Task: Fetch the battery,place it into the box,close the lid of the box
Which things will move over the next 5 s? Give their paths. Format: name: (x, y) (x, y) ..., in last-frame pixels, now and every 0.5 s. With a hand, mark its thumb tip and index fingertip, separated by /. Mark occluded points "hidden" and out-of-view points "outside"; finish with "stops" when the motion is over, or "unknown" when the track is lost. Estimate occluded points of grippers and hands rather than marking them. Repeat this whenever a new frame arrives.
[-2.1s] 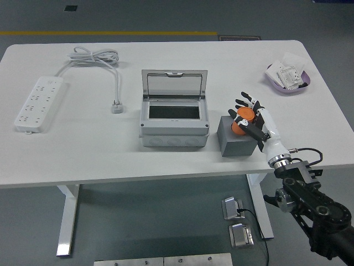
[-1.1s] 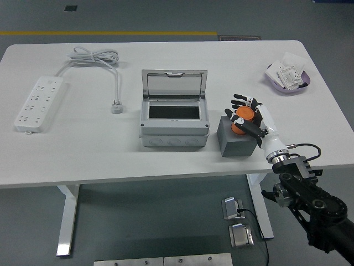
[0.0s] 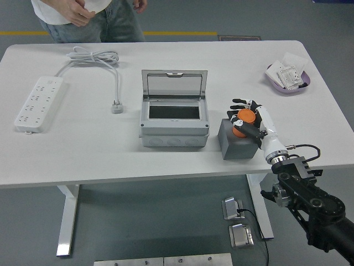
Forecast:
orange cylindrical battery: (243, 124) (244, 124) (246, 121) (239, 113) (218, 99) (199, 95) (186, 98) (183, 106) (172, 110) (162, 114) (161, 114)
white and black robot hand: (228, 112)/(233, 100) (233, 115)/(233, 101) (234, 112)/(233, 96) (225, 107)/(222, 90) (201, 99)/(197, 90) (180, 97)/(175, 91) (168, 100)/(164, 95) (165, 110)/(160, 105) (159, 107)/(160, 85) (161, 99)/(166, 75) (162, 75)/(167, 61)
human hand on the left: (94, 13)/(88, 21) (112, 23)/(110, 33) (153, 61)/(148, 66) (150, 87)/(142, 91) (149, 93)/(141, 95) (149, 93)/(141, 91) stops
human hand on the right: (136, 7)/(138, 12) (173, 32)/(175, 41) (199, 72)/(207, 79) (195, 88)/(206, 89) (195, 91)/(206, 90) (196, 91)/(206, 87) (196, 91)/(207, 84) stops

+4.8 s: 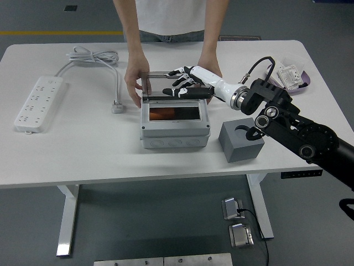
transparent hinged box lid: (173, 85) (173, 85) (173, 85) (173, 87) (173, 94) (173, 97) (174, 106) (174, 108) stops
white and black robot hand: (163, 91)/(166, 74) (160, 52)/(168, 40) (169, 50)/(179, 40) (162, 74)/(169, 63) (157, 92)/(161, 78) (153, 103)/(157, 89) (158, 111)/(162, 97) (168, 105)/(173, 90) (204, 81)/(207, 66) (263, 74)/(263, 62) (261, 97)/(255, 91)
human hand on the left: (149, 93)/(142, 89) (149, 93)/(142, 89) (149, 93)/(142, 89) (149, 93)/(142, 89) (149, 92)/(143, 88) (149, 93)/(144, 89) (135, 84)/(131, 81) (62, 39)/(65, 43) outside outside outside
human hand on the right: (196, 91)/(206, 83) (195, 92)/(206, 83) (196, 91)/(206, 83) (195, 92)/(206, 84) (197, 90)/(206, 84) (199, 85)/(205, 84) (197, 87)/(202, 84) outside outside outside outside

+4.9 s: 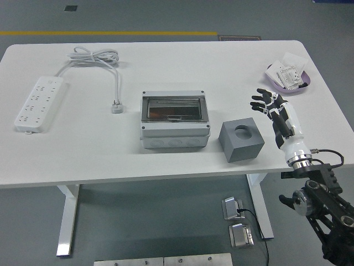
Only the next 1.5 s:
white and black robot hand: (264, 95)/(258, 90) (248, 104)/(244, 98) (245, 105)/(244, 96) (251, 94)/(250, 86)

